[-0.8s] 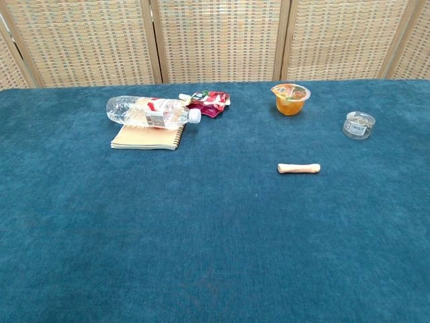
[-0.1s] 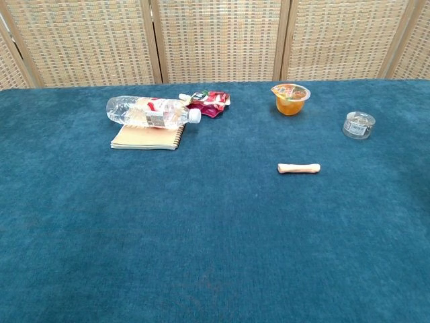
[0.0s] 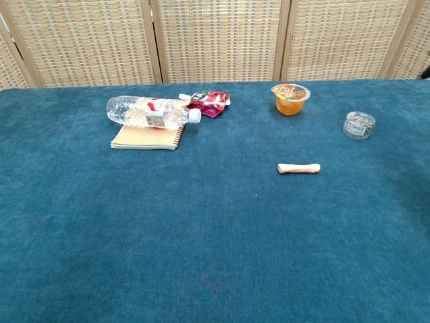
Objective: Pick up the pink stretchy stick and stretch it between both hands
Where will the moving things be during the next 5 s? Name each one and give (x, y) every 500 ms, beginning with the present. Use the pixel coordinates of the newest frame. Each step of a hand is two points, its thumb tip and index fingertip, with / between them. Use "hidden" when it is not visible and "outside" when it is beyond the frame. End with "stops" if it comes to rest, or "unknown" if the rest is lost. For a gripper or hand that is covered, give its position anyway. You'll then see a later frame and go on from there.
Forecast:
pink stretchy stick: (299, 168) (299, 168) (299, 168) (299, 168) (299, 168) (282, 156) (227, 131) (168, 121) (167, 122) (173, 121) (179, 119)
left robot hand: outside outside outside outside outside outside outside (31, 116)/(67, 28) (89, 124)/(114, 71) (136, 127)/(154, 94) (160, 126)/(174, 100)
right robot hand: (429, 114)/(422, 77) (340, 155)/(331, 133) (318, 165)/(311, 153) (309, 173)/(304, 164) (309, 171)/(306, 163) (293, 159)/(291, 151) (239, 135)/(239, 128) (182, 127)/(184, 120) (182, 127)/(184, 121) (187, 127)/(188, 120) (193, 125)/(195, 118)

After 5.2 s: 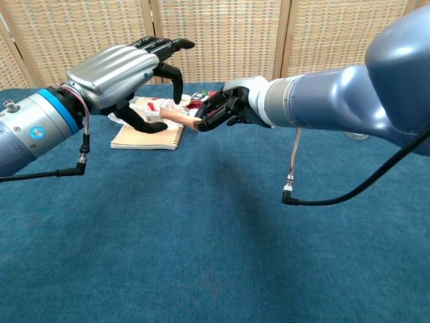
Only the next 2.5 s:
pink stretchy stick: (181, 118) (184, 117) (188, 116) (188, 114) (191, 113) (191, 95)
left robot hand: (166, 126)/(177, 102) (176, 124)/(184, 106) (184, 121)/(189, 109) (187, 120)/(192, 110) (188, 118)/(191, 109) (153, 90)/(156, 82)
right robot hand: (196, 124)/(198, 117) (198, 122)/(200, 116) (202, 121)/(203, 114) (202, 121)/(204, 114) (207, 120)/(209, 113) (244, 110)/(245, 104)

